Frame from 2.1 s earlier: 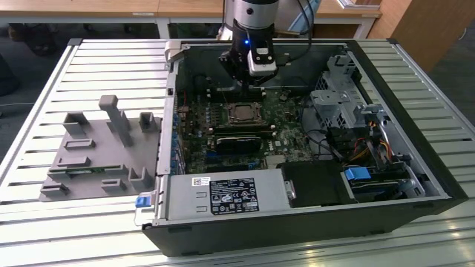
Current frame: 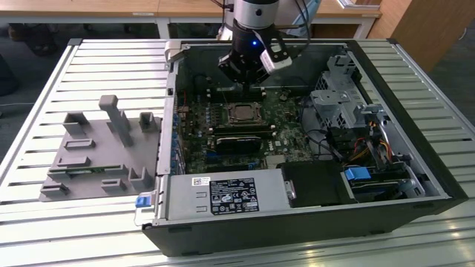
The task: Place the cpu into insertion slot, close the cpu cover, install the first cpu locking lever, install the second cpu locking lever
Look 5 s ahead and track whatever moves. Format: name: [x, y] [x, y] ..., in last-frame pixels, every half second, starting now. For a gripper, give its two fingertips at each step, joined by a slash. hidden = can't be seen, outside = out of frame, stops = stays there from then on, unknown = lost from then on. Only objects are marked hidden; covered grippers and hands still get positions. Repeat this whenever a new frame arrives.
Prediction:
gripper: [244, 99]/[244, 99] [244, 99]/[244, 99] [244, 99]/[244, 99] [240, 100]/[240, 100] [235, 100]/[234, 100] [231, 100]/[231, 100] [227, 100]/[227, 100] [225, 100]/[225, 100] [221, 100]/[221, 100] [218, 98]/[218, 98] [217, 97]/[216, 97]

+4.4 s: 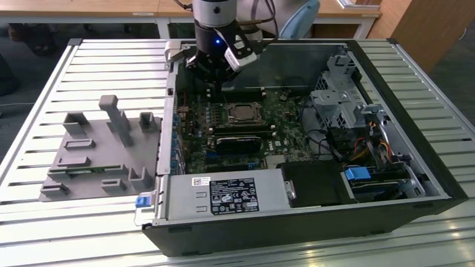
metal cpu locking lever: [225, 97] [225, 97] [225, 97] [225, 97] [226, 96] [231, 96] [237, 96] stops
gripper: [218, 99]/[218, 99] [217, 97]/[217, 97] [216, 95]/[216, 95] [216, 94]/[216, 94] [219, 93]/[219, 93] [227, 93]/[227, 93] [235, 92]/[235, 92] [237, 92]/[237, 92] [237, 90]/[237, 90] [238, 92]/[238, 92] [238, 94]/[238, 94]

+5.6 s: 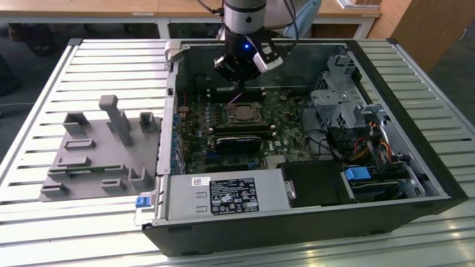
gripper: [240, 95]/[240, 95] [241, 95]/[240, 95] [242, 96]/[242, 96] [244, 97]/[244, 97] [245, 98]/[245, 98] [246, 99]/[246, 99] [247, 100]/[247, 100] stops

